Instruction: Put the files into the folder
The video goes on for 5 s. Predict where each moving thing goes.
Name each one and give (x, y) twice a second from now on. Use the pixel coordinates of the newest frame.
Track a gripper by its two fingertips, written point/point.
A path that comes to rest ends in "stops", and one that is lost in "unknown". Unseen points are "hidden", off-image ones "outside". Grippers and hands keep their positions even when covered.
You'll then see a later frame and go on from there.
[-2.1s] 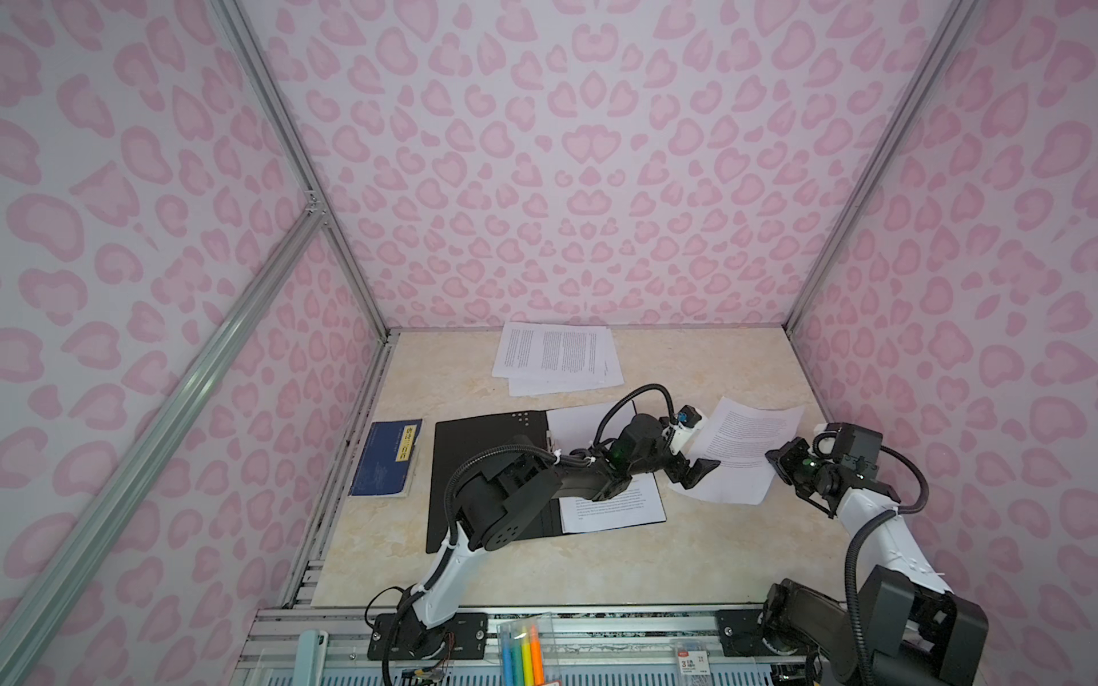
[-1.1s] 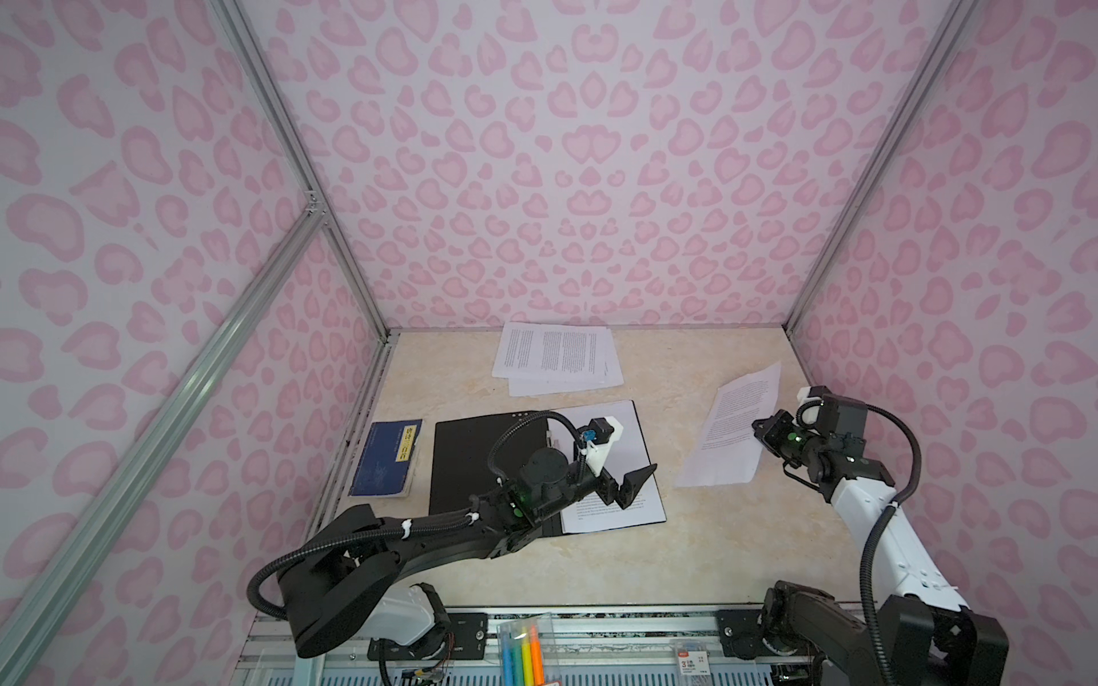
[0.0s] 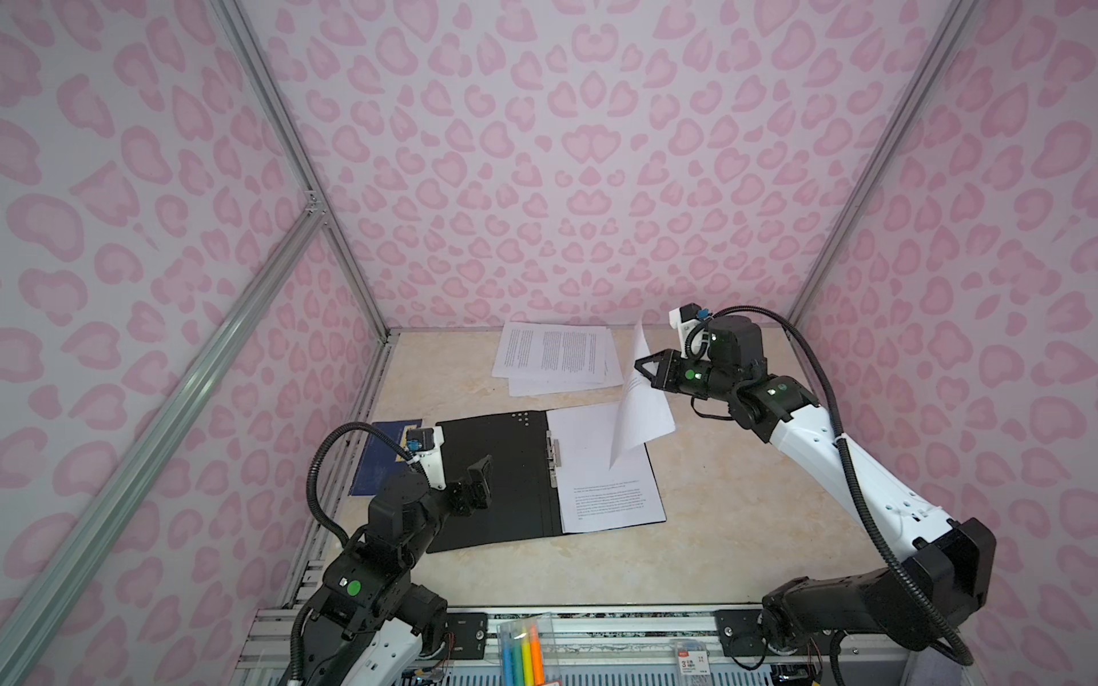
printed paper sheet: (640, 400) (610, 433) (613, 462) stops
robot's left gripper: (443, 459)/(490, 458) (457, 471)/(502, 474) (466, 475)/(510, 479) stops
robot's right gripper: (637, 363)/(637, 363) (639, 430)/(640, 431) (645, 446)/(646, 446) (635, 451)/(635, 451) (635, 455)/(636, 455) (634, 458)/(635, 459) (632, 460)/(633, 461) (629, 459)/(635, 463) (626, 449)/(645, 458) (626, 431)/(650, 439) (622, 428)/(645, 436)

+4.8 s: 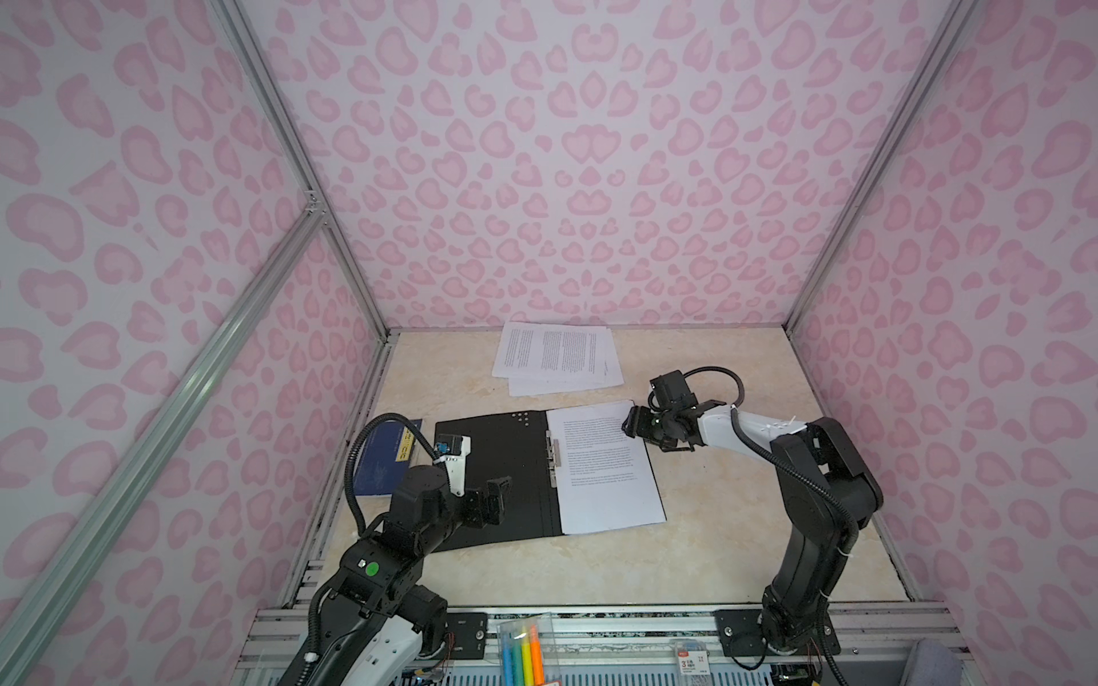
printed paper sheet: (552, 352) (552, 352) (552, 352) (552, 352) (552, 352) (552, 352) (605, 372) (658, 392) (683, 401) (684, 407) (690, 424)
printed paper sheet: (564, 362) (564, 362) (564, 362) (564, 362) (564, 362) (564, 362) (618, 389) (672, 416) (697, 429) (695, 436) (698, 454)
robot's left gripper: (466, 475)/(509, 479) (466, 475)/(509, 479) (466, 475)/(509, 479) (466, 475)/(509, 479) (465, 475)/(509, 479) (465, 475)/(509, 479) (465, 475)/(509, 479) (468, 476)/(511, 481) (493, 475)/(532, 484) (558, 472)/(598, 480) (639, 447)/(670, 452)
robot's right gripper: (624, 427)/(647, 435) (619, 425)/(642, 433) (617, 423)/(639, 431) (622, 417)/(645, 426) (605, 372)/(618, 375) (609, 374)/(618, 376) (657, 389)/(664, 393) (708, 451)/(715, 457) (711, 442)/(729, 452) (701, 431)/(719, 441) (707, 456)/(727, 469)

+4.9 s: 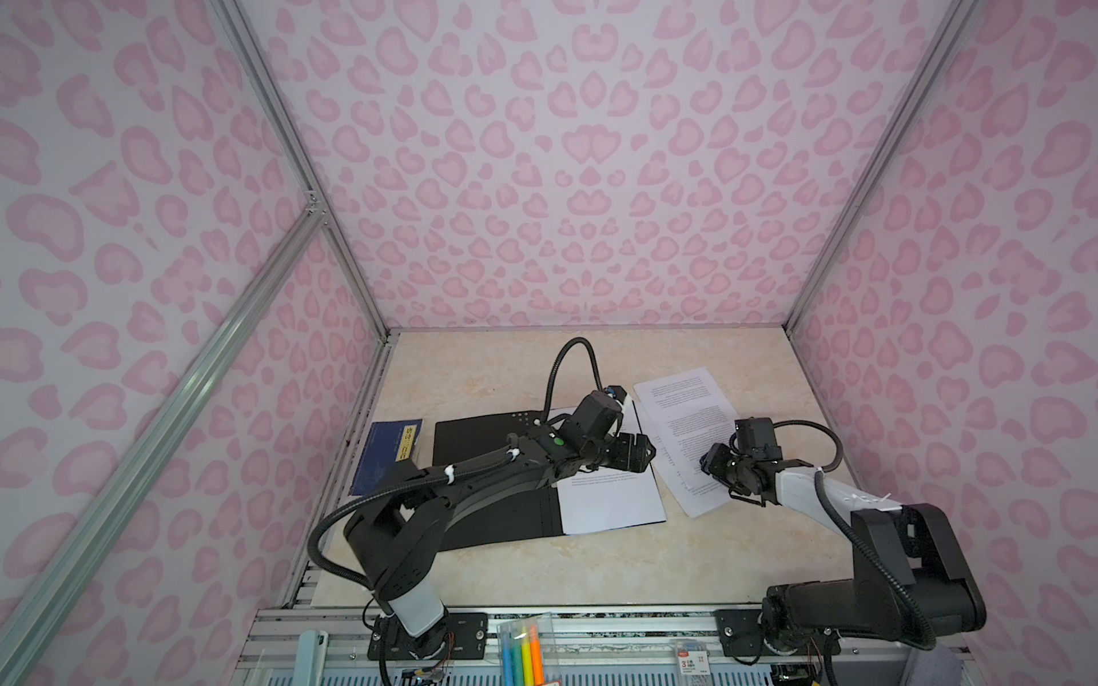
robot's left gripper: (622, 447)/(656, 452) (680, 453)/(710, 457) (688, 469)/(717, 475) (684, 465)/(711, 473) (679, 464)/(704, 476) stops
robot's right gripper: (703, 460)/(721, 472) (733, 409)/(756, 428) (752, 424)/(773, 444) (734, 423)/(756, 443) (717, 420)/(736, 441) (699, 391)/(717, 411) (679, 373)/(695, 390) (672, 360)/(683, 374) (674, 356)/(684, 370) (682, 376)/(698, 386) (683, 380)/(704, 392)

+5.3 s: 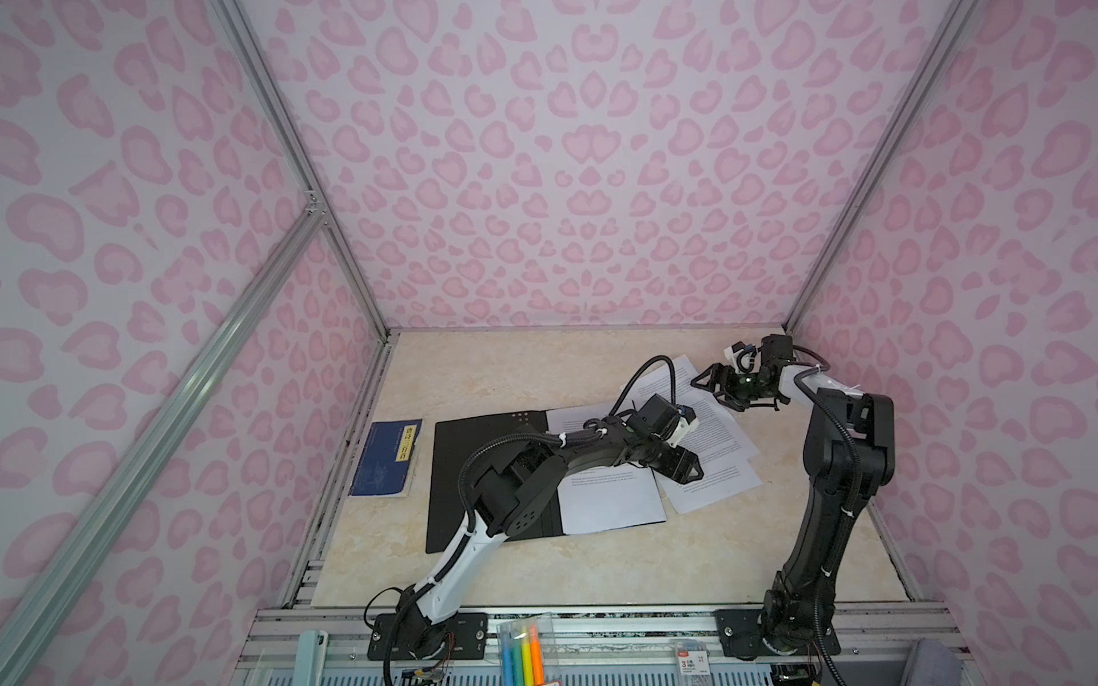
printed paper sheet: (690, 420) (689, 418) (688, 418) (695, 412) (710, 404) (721, 391) (699, 370) (636, 387) (613, 434) (609, 456) (606, 462)
robot's left gripper: (679, 467)/(702, 478) (678, 467)/(701, 478) (676, 465)/(701, 476) (688, 438)/(713, 464) (695, 396)/(720, 437) (630, 410)/(661, 451) (524, 431)/(569, 451) (494, 463)/(539, 481) (492, 482)/(535, 501) stops
robot's right gripper: (691, 383)/(709, 397) (694, 389)/(707, 397) (705, 395)/(706, 396) (724, 389)/(725, 390) (735, 383)/(736, 384) (744, 367)/(745, 368) (709, 345)/(710, 345) (649, 355)/(649, 355) (646, 419)/(647, 419) (634, 426)/(634, 426) (628, 431)/(628, 431)

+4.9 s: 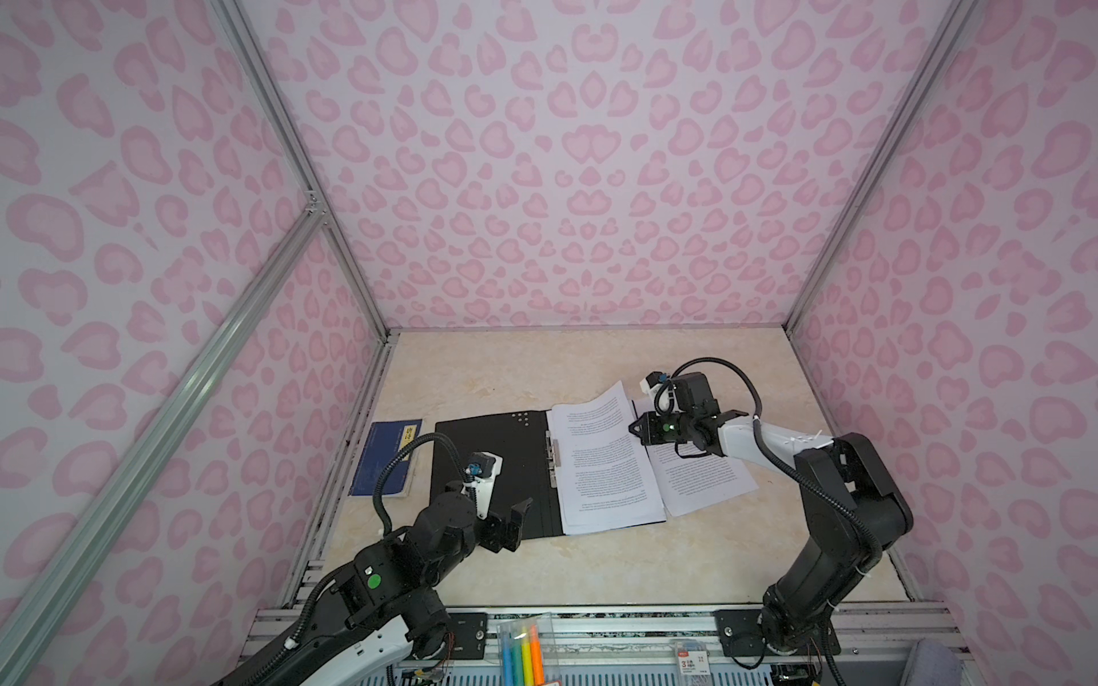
robot's left gripper: (486, 481)/(531, 500) (486, 481)/(530, 500) (485, 483)/(530, 501) (485, 483)/(530, 501) (485, 483)/(530, 501) (485, 483)/(529, 501) (553, 464)/(595, 480) (667, 461)/(697, 473) (682, 476)/(709, 486) (684, 472)/(709, 482) (679, 467)/(701, 479)
robot's right gripper: (629, 428)/(630, 428) (626, 433)/(627, 433) (630, 438)/(630, 438) (630, 439)/(631, 439) (625, 441)/(628, 441) (633, 432)/(654, 432) (720, 414)/(745, 431) (711, 389)/(729, 406) (691, 378)/(707, 393) (694, 397)/(711, 413) (717, 421)/(730, 444)

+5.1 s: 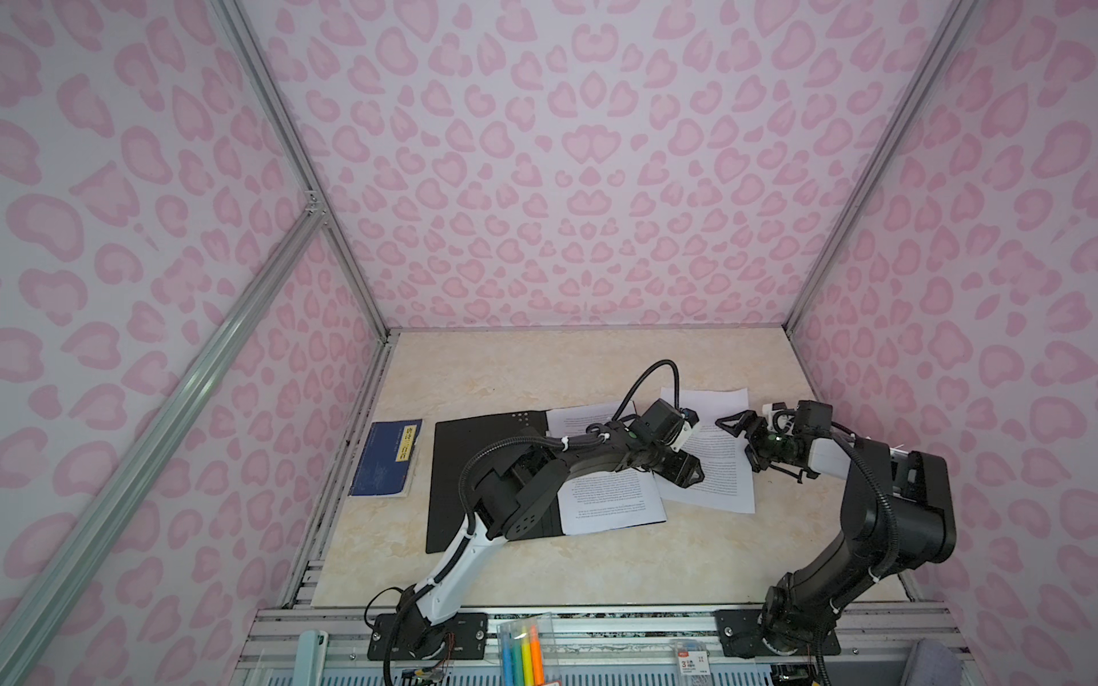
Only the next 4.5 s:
printed paper sheet: (707, 448) (708, 449) (707, 450) (709, 452) (709, 453) (710, 450) (714, 439) (728, 412) (651, 393) (618, 436)
robot's left gripper: (679, 467)/(701, 479) (679, 467)/(701, 479) (678, 466)/(700, 478) (684, 452)/(707, 467) (691, 436)/(717, 470) (659, 437)/(686, 477) (597, 431)/(632, 469) (496, 448)/(541, 456) (464, 472)/(510, 476) (462, 477)/(509, 482)
robot's right gripper: (717, 423)/(729, 448) (727, 429)/(737, 450) (734, 442)/(737, 448) (740, 452)/(741, 453) (740, 452)/(741, 453) (741, 450)/(741, 451) (742, 447)/(743, 448) (747, 407)/(747, 408) (642, 382)/(643, 382) (645, 419)/(646, 419)

